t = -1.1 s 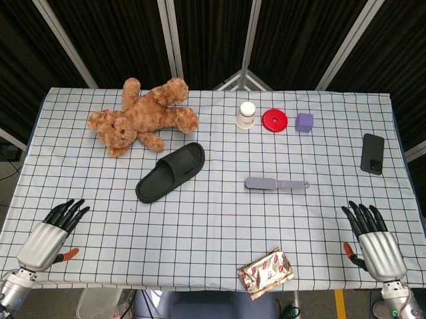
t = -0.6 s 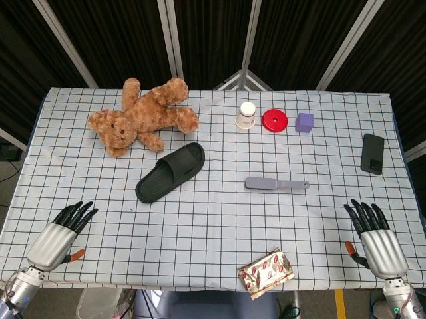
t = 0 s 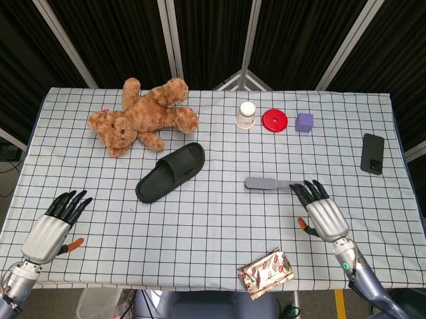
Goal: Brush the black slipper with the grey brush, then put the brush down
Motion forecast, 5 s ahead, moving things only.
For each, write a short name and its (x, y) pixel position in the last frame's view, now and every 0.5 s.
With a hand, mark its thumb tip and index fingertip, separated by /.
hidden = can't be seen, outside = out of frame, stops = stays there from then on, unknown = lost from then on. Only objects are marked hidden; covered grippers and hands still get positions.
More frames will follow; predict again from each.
grey brush: (277, 184) (277, 184) (277, 184) (278, 184) (279, 184) (280, 185) (271, 184) (247, 180) (216, 182) (192, 181) (191, 176)
left robot hand: (83, 239)/(92, 199) (78, 234)/(85, 193) (74, 231)/(81, 189) (73, 231)/(79, 189) (74, 232)/(80, 189) (76, 233)/(83, 191) (100, 227)/(111, 192) (140, 227)/(159, 192) (138, 226)/(157, 192) (138, 227)/(155, 192) (136, 227)/(153, 192)
right robot hand: (299, 219)/(290, 185) (265, 202)/(249, 175) (256, 193)/(243, 171) (257, 190)/(247, 171) (258, 189)/(249, 172) (258, 189)/(250, 172) (249, 189)/(241, 173) (225, 188)/(215, 170) (194, 189)/(186, 172) (170, 188)/(163, 170) (170, 179)/(166, 163)

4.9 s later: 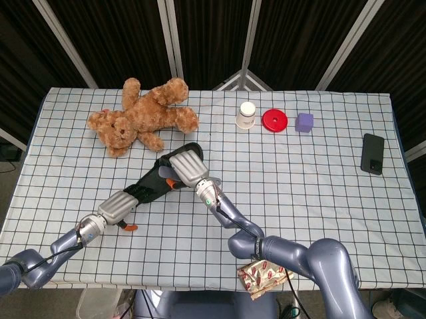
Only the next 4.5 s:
grey brush: (189, 176) (201, 173) (205, 170) (197, 170) (202, 168) (217, 165) (228, 165) (273, 194) (272, 202) (273, 201)
left robot hand: (136, 227)/(154, 193) (134, 225)/(151, 191) (136, 224)/(152, 189) (137, 223)/(152, 188) (136, 224)/(152, 189) (136, 229)/(150, 191) (138, 237)/(150, 192) (106, 249)/(109, 200) (109, 250)/(114, 203) (104, 251)/(107, 204)
right robot hand: (167, 179)/(163, 163) (180, 175)/(176, 159) (185, 172)/(181, 156) (177, 172)/(173, 156) (181, 169)/(178, 154) (196, 167)/(191, 151) (206, 168)/(199, 150) (251, 197)/(244, 179) (251, 209)/(241, 189) (260, 215)/(248, 187)

